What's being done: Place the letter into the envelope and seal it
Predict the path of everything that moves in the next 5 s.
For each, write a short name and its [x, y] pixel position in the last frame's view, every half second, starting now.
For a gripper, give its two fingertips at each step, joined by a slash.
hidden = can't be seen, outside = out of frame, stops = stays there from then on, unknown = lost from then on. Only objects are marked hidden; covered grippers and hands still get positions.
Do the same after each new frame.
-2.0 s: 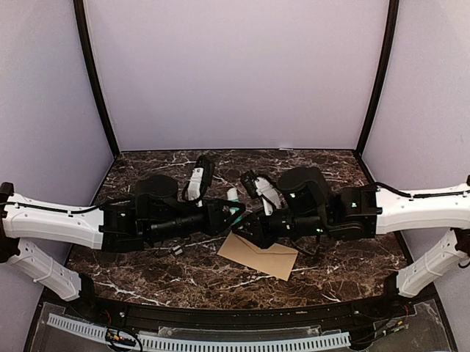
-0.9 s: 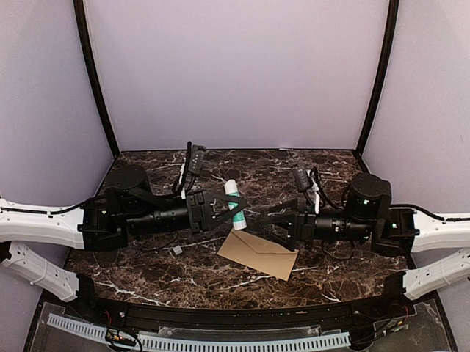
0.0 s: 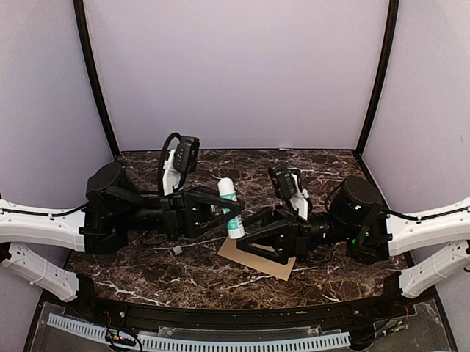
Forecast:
green and white glue stick: [231, 208] [231, 210] [229, 206] [228, 205] [228, 209] [234, 208] [226, 212] [222, 214] [222, 217] [220, 205] [216, 203]
robot's left gripper: [243, 204]/[240, 207] [243, 204]/[239, 208] [241, 206]/[239, 210] [236, 194]/[239, 195] [231, 209]/[237, 209] [238, 207]/[243, 207] [236, 209]/[235, 212] [233, 207]/[229, 211] [235, 210]/[231, 215] [232, 206]/[231, 209] [218, 196]/[223, 196]
robot's right gripper: [237, 244]/[230, 233] [236, 240]/[230, 232] [233, 237]/[230, 233] [228, 215]/[232, 212] [228, 225]/[234, 222] [234, 225]/[250, 213] [250, 238]/[246, 225] [236, 245]/[228, 234] [226, 243]/[222, 239] [224, 232]/[224, 228] [213, 215]/[219, 212]

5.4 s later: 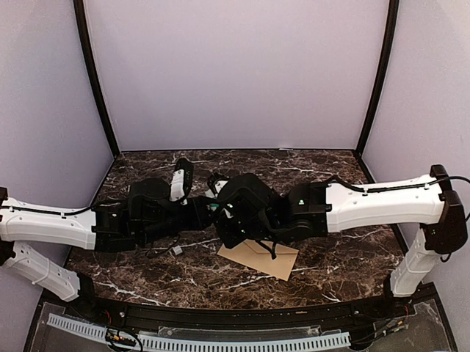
green and white glue stick: [214, 206] [213, 200] [216, 204] [217, 207] [218, 208] [221, 206] [226, 206] [231, 213] [237, 208] [230, 214] [227, 218]
robot's left gripper: [218, 206]/[224, 205] [218, 198]/[222, 197] [226, 198]/[225, 201] [228, 201]/[225, 205] [229, 202]/[226, 206] [231, 202]/[229, 205] [235, 200]/[240, 201] [235, 212]/[241, 211] [243, 204]/[247, 204] [239, 208]/[239, 211] [239, 212]/[236, 217]
robot's right gripper: [217, 222]/[223, 219] [223, 219]/[238, 208] [239, 230]/[234, 219] [227, 237]/[221, 229] [223, 234]/[219, 230] [224, 227]/[223, 224] [231, 218]/[235, 216] [233, 228]/[239, 225] [234, 222]/[249, 212] [245, 235]/[242, 221] [232, 244]/[228, 238]

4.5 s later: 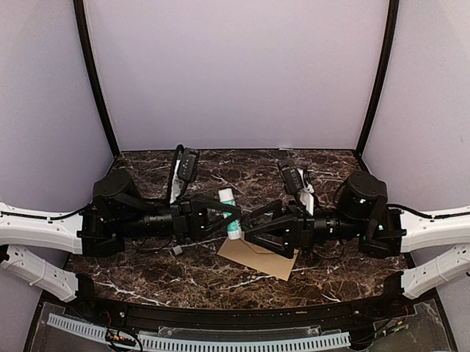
green and white glue stick: [230, 214] [227, 218] [225, 212] [225, 196] [225, 206] [221, 205] [219, 203] [225, 207] [231, 204] [239, 202] [254, 203]
robot's left gripper: [239, 208]/[239, 211] [239, 212]/[236, 217] [236, 208]/[235, 213] [230, 193]/[236, 193] [226, 207]/[233, 206] [225, 202]/[230, 201] [227, 197]/[228, 198] [234, 203]/[233, 206] [235, 204]/[234, 207] [218, 208]/[225, 216] [164, 239]/[184, 234]
robot's right gripper: [245, 235]/[242, 221] [232, 244]/[228, 238] [228, 237]/[227, 233] [225, 213]/[229, 210] [224, 224]/[231, 221] [223, 224]/[239, 214] [230, 230]/[234, 217] [218, 232]/[219, 225] [219, 229]/[219, 225] [241, 213]/[243, 211] [257, 221]/[259, 219]

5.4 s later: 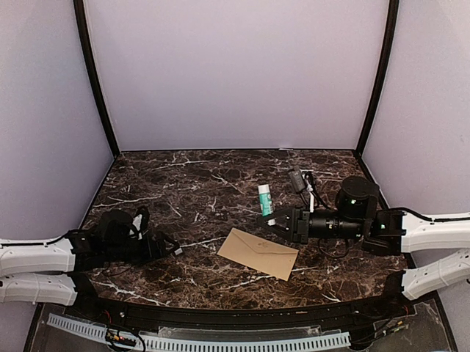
small translucent glue cap: [177, 250] [178, 249] [181, 247] [185, 247] [186, 247] [186, 248] [187, 251] [188, 253] [190, 256] [192, 258] [193, 259]
robot's left gripper: [160, 254]/[179, 245] [169, 254]/[187, 246] [173, 253]/[190, 245] [180, 252]/[197, 246] [179, 244]/[196, 241] [179, 247]/[195, 249] [183, 248]/[195, 251] [184, 252]/[194, 255] [189, 255]/[198, 260] [195, 257]/[203, 262] [196, 258]/[202, 262]

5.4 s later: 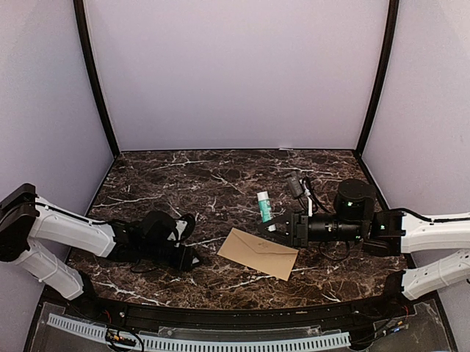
green and white glue stick: [266, 211] [267, 211] [268, 210] [272, 232] [276, 257] [275, 273] [275, 284] [276, 290] [276, 293] stops
small translucent glue cap: [195, 260] [195, 263] [195, 265] [205, 256] [216, 246] [230, 263] [241, 273] [249, 277] [253, 283] [255, 286] hidden
robot's left gripper: [189, 258]/[201, 261] [191, 262]/[203, 266] [192, 264]/[201, 267] [193, 264]/[199, 267] [215, 245]/[218, 250] [231, 260]/[231, 268] [242, 274]/[240, 285] [249, 271]/[247, 281] [251, 278]/[249, 289] stops
robot's right gripper: [259, 228]/[262, 226] [260, 227]/[262, 226] [261, 226]/[263, 225] [263, 236]/[266, 234] [278, 274]/[280, 270] [280, 296]/[280, 293] [284, 303]/[284, 301] [285, 308]/[285, 306] stops

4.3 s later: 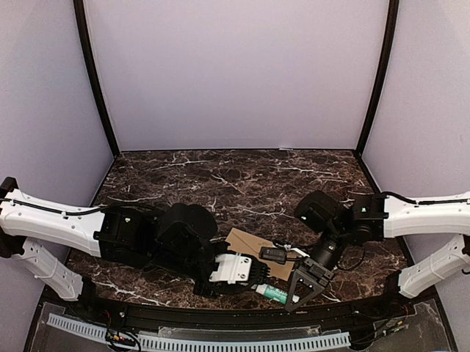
green and white glue stick: [277, 294] [276, 294] [275, 295] [276, 298] [276, 301] [275, 303] [274, 304] [274, 305] [275, 307] [275, 304] [278, 276]
small translucent glue cap: [255, 286] hidden hidden hidden hidden hidden hidden hidden hidden hidden [266, 263]
robot's left gripper: [251, 278]/[249, 289] [252, 280]/[249, 291] [252, 282]/[249, 293] [253, 286]/[250, 297] [253, 290]/[250, 301] [254, 292]/[251, 302] [253, 292]/[249, 303] [251, 294]/[248, 304] [254, 296]/[250, 306] [253, 298]/[249, 308] [236, 274]/[235, 284]
robot's right gripper: [287, 309]/[287, 308] [286, 308]/[285, 307] [285, 308]/[285, 307] [288, 311]/[287, 310] [287, 313]/[288, 313] [287, 314]/[287, 315] [284, 313]/[286, 314] [282, 314]/[284, 315] [286, 316]/[287, 317] [286, 316]/[288, 315] [284, 290]/[286, 288]

